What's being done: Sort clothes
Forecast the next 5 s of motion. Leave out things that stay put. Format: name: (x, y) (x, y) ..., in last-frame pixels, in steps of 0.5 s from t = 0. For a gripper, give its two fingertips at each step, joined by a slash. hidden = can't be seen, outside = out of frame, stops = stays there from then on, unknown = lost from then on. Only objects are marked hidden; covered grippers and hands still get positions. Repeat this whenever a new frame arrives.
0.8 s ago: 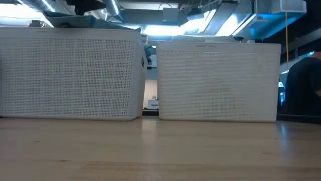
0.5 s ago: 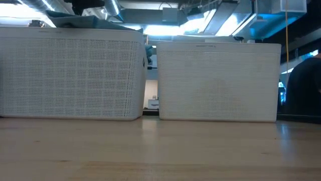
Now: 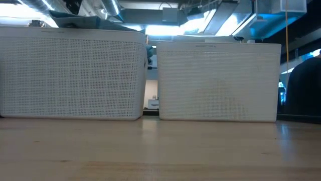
white perforated basket with teal clothes: (73, 73) (73, 73) (73, 73) (73, 74) (77, 75) (80, 76) (83, 78) stops
left gripper: (83, 0)/(75, 14) (75, 0)/(69, 13) (64, 0)/(65, 15) (55, 3)/(61, 20) (59, 17)/(60, 37) (62, 30)/(58, 54) (69, 44)/(57, 67) (76, 49)/(57, 69) (76, 46)/(56, 68) (76, 47)/(57, 67) (77, 49)/(57, 67)
right gripper: outside (226, 0)/(241, 9) (231, 15)/(249, 32) (235, 28)/(257, 51) (237, 34)/(258, 56) (238, 39)/(259, 61) (240, 48)/(262, 69) (246, 52)/(266, 75) (252, 45)/(271, 69) (253, 47)/(272, 70) (253, 48)/(272, 71)

